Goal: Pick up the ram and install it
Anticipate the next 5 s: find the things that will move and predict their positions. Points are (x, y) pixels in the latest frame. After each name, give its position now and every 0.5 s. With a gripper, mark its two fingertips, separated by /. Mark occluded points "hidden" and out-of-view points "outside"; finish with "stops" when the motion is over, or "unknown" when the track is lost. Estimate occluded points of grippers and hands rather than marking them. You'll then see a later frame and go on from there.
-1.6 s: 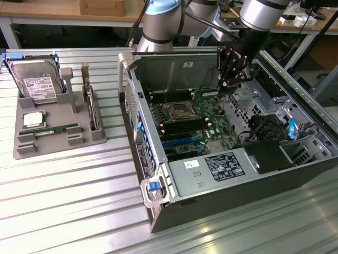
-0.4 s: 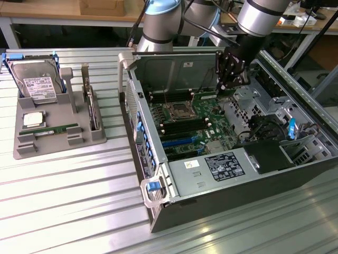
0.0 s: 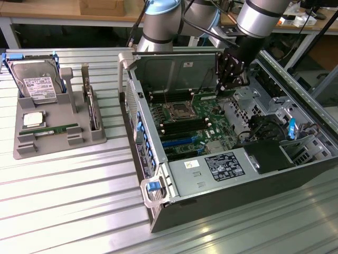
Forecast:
green RAM stick: (213, 96) (213, 97) (212, 98) (212, 99) (211, 100) (211, 101) (211, 102) (210, 103) (210, 104) stops
gripper: (218, 93)/(218, 93) (217, 94)/(218, 94) (217, 95)/(217, 95) (216, 96)/(217, 96) (216, 97)/(216, 97) (215, 98)/(216, 98) (215, 99)/(215, 99) (214, 100)/(215, 100) (214, 101)/(214, 101) stops

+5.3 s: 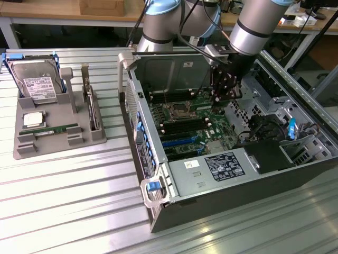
green RAM stick: (208, 106) (207, 108) (206, 109) (203, 112) (201, 115) (197, 118) (192, 120) (189, 122) (188, 124) stops
gripper: (213, 103)/(213, 104) (212, 104)/(213, 105) (211, 105)/(211, 106) (207, 106)/(208, 107) (205, 109)/(205, 110) (204, 114)/(204, 115) (198, 116)/(198, 117) (194, 119)/(194, 120) (193, 121)/(193, 121) stops

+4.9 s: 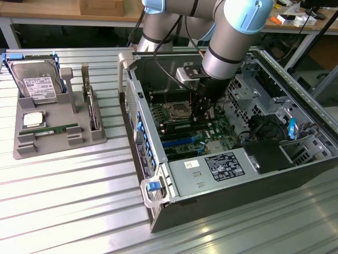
gripper: (192, 122)/(192, 122) (192, 122)/(192, 123) (192, 122)/(192, 123) (192, 122)/(192, 122) (192, 122)/(192, 123) (191, 122)/(192, 123) (192, 117)/(193, 120) (206, 117)/(206, 117) (217, 113)/(217, 113) stops

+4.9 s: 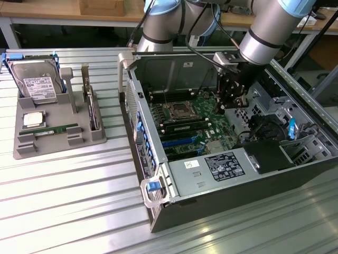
gripper: (219, 111)/(219, 111) (211, 115)/(211, 115) (209, 120)/(209, 120) (209, 120)/(209, 120) (204, 118)/(204, 118) (187, 121)/(187, 121) (174, 124)/(174, 124) (174, 125)/(174, 125) (174, 124)/(174, 124) (180, 122)/(180, 122) (196, 120)/(196, 120)

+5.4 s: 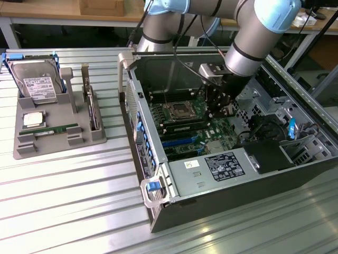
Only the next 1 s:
gripper: (206, 118)/(206, 118) (217, 112)/(217, 112) (220, 108)/(220, 108)

